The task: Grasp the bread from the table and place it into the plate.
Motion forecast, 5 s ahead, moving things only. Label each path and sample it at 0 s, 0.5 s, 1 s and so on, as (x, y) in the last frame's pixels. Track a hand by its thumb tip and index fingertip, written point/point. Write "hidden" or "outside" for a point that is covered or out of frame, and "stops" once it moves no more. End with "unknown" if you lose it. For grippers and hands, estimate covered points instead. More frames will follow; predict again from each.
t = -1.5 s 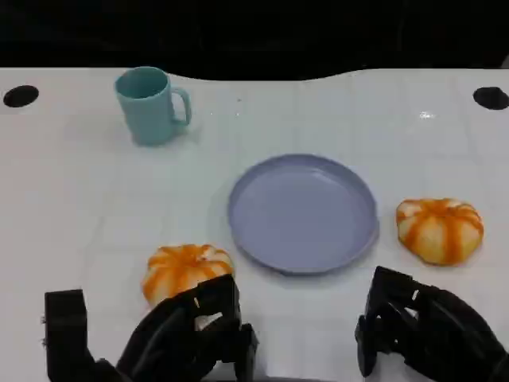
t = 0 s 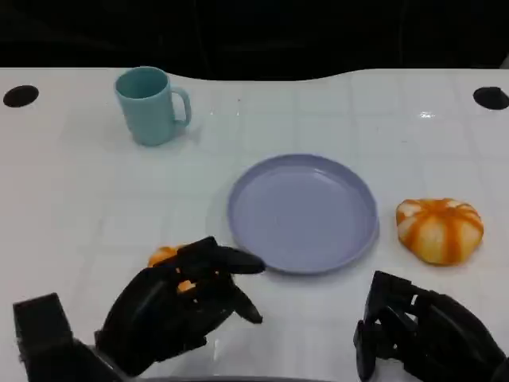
orange-striped round bread: (188, 279) (188, 279) (188, 279) (188, 279) (188, 279) (185, 275) (180, 267) (172, 241) (200, 187) (269, 170) (300, 192)
left black robot hand: (259, 320)/(262, 267) (231, 321)/(250, 229) (209, 336)/(236, 234) (203, 335)/(229, 240) (199, 331)/(220, 249) (194, 319)/(210, 249) (192, 300)/(201, 242) (192, 270)/(192, 218) (223, 216)/(216, 162) (284, 203)/(285, 145) (301, 223)/(318, 167)
right black robot hand: (364, 378)/(370, 327) (364, 377)/(369, 326) (363, 379)/(369, 327) (364, 379)/(370, 327) (365, 379)/(371, 326) (365, 379)/(371, 326) (365, 379)/(371, 326) (367, 379)/(372, 326) (367, 379)/(373, 326) (365, 380)/(370, 329) (368, 380)/(370, 337)

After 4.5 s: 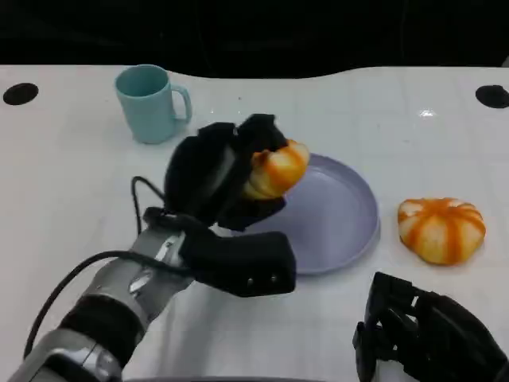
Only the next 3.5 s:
orange-striped round bread: (269, 170) (300, 192) (304, 216) (301, 228) stops
left black robot hand: (284, 203)/(285, 145) (301, 223)/(318, 167) (293, 237)/(322, 176) (284, 240)/(310, 175) (273, 249)/(297, 190) (262, 282)/(278, 227) (251, 329)/(256, 277) (240, 377)/(234, 328)
right black robot hand: (365, 380)/(370, 329) (368, 380)/(370, 337) (366, 380)/(368, 340) stops

